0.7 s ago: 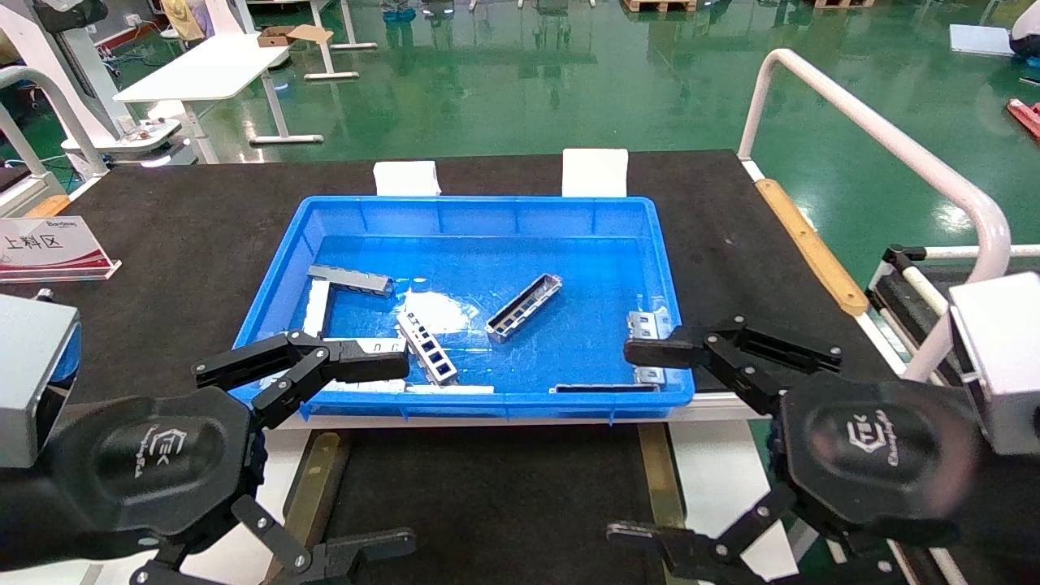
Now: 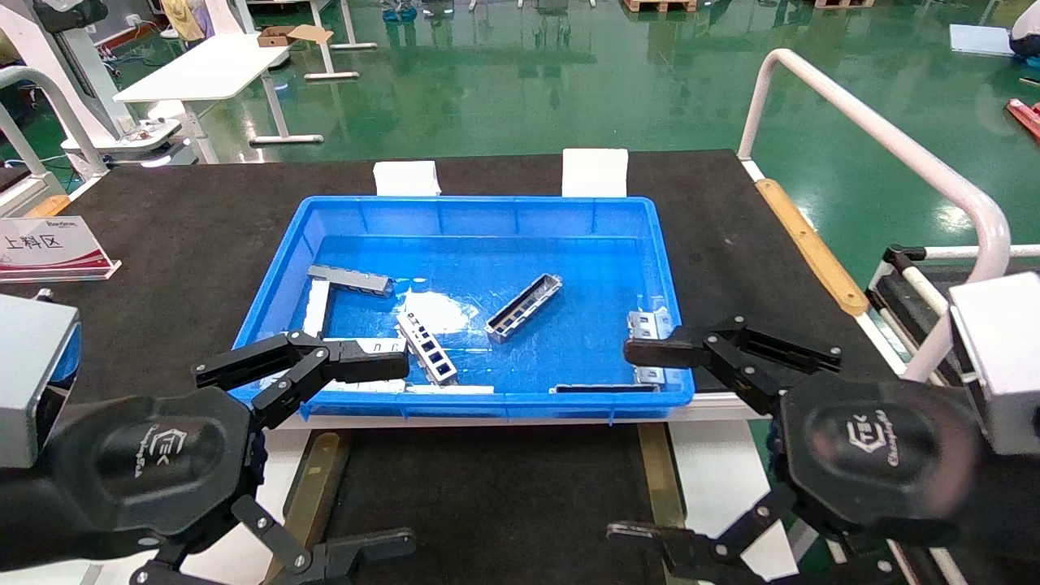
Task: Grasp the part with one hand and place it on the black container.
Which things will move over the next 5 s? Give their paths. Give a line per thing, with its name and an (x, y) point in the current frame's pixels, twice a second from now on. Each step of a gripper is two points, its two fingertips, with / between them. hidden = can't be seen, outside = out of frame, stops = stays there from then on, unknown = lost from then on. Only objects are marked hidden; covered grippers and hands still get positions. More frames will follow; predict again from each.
slotted metal bracket: (523, 307) (523, 307) (523, 307) (523, 307) (523, 307) (523, 307) (525, 307) (526, 307) (548, 279) (575, 243) (566, 392)
robot's left gripper: (387, 531)/(386, 385) (387, 532)/(387, 386) (433, 472)/(418, 352) (509, 354)/(476, 284) (549, 307)/(511, 259) (544, 315)/(505, 275) (539, 325)/(504, 292) (530, 325)/(509, 306) (533, 297)/(522, 289) (570, 263)/(560, 252) (565, 425)/(558, 404)
robot's right gripper: (624, 534)/(624, 349) (624, 534)/(624, 349) (624, 534)/(624, 349) (624, 534)/(624, 349) (624, 534)/(624, 349) (623, 533)/(624, 349) (613, 517)/(615, 358) (595, 478)/(598, 385) (588, 442)/(590, 414) (588, 433)/(588, 424) (588, 433)/(588, 424)

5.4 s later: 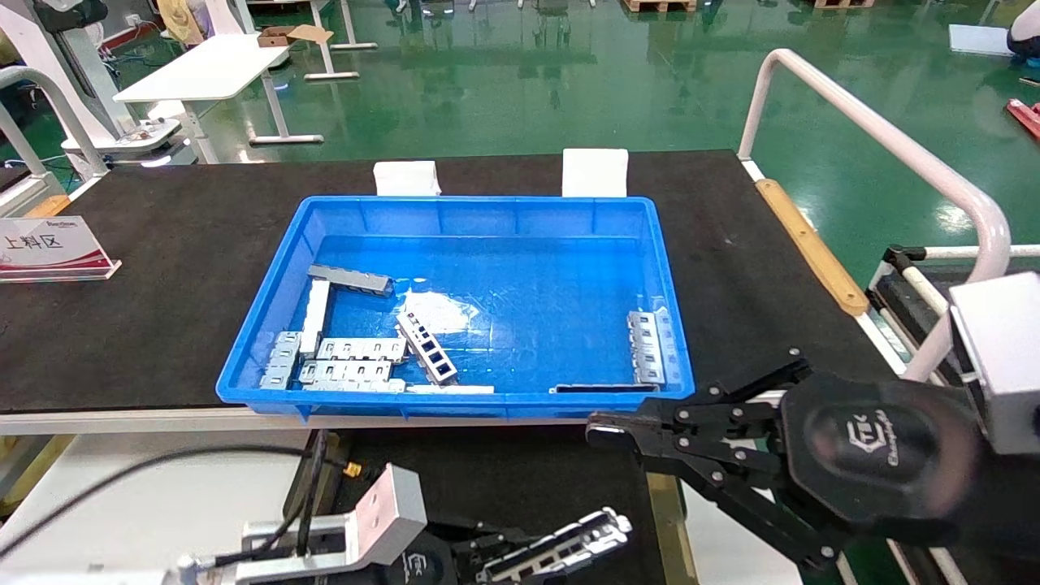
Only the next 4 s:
slotted metal bracket: (552, 549) (510, 515) (502, 483) stops
robot's left gripper: (545, 548)/(537, 528) (520, 528)/(507, 520) (512, 491)/(499, 490) (510, 483)/(497, 484) (508, 487)/(495, 488) (515, 488)/(491, 489) (527, 508)/(484, 495) (535, 545)/(487, 504) (515, 561)/(475, 493)
robot's right gripper: (588, 433)/(588, 424) (588, 433)/(588, 424) (588, 433)/(588, 424) (588, 433)/(588, 424) (588, 434)/(588, 422) (590, 453)/(591, 405) (602, 496)/(605, 372) (619, 527)/(620, 353) (624, 534)/(624, 349)

